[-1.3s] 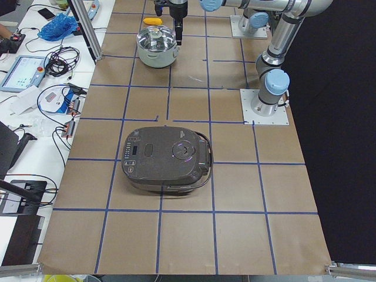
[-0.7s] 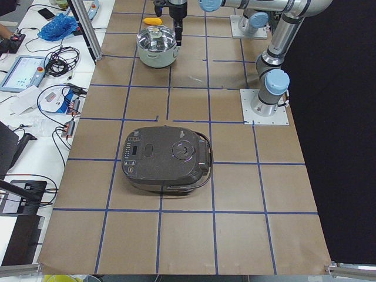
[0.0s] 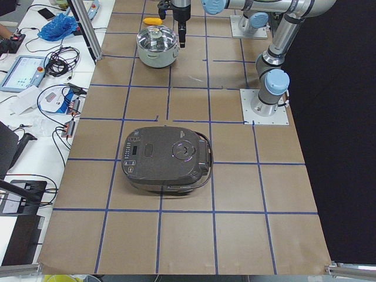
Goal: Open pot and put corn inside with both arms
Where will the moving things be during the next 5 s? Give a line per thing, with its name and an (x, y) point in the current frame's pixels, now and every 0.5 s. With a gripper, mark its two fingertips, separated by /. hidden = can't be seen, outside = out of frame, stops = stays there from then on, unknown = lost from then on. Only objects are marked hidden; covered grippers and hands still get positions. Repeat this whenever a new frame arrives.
glass pot lid: (156, 38) (156, 38) (156, 38) (156, 37) (156, 36) (155, 35) (154, 41) (150, 62) (147, 84) (145, 97) (146, 101)
right gripper: (183, 48)/(182, 43) (169, 39)/(169, 35) (158, 33)/(159, 29) (156, 33)/(157, 29) (156, 32)/(156, 29) (155, 32)/(156, 28) (153, 37)/(154, 34) (149, 59)/(149, 56) (144, 81)/(144, 77) (143, 91)/(143, 87) (147, 85)/(146, 81)

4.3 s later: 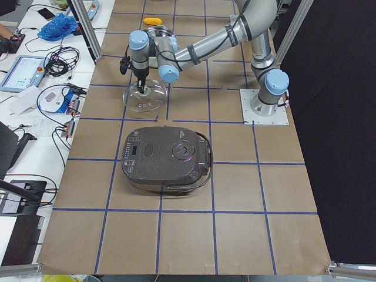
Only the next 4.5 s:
glass pot lid: (145, 96) (146, 99) (147, 102) stops
yellow corn cob: (153, 21) hidden hidden hidden hidden (153, 26) (155, 42) (156, 47) stops
left gripper: outside outside (154, 20)/(154, 16) (154, 21)/(154, 17) (155, 21)/(155, 18) (156, 29)/(156, 25) (158, 45)/(158, 41) (158, 41)/(158, 36) (159, 28)/(159, 24) outside
right gripper: (142, 93)/(142, 89) (145, 87)/(145, 84) (149, 82)/(148, 78) (157, 70)/(155, 66) (165, 57)/(165, 53) (172, 48)/(171, 44) (175, 46)/(174, 42) (176, 48)/(175, 43) stops

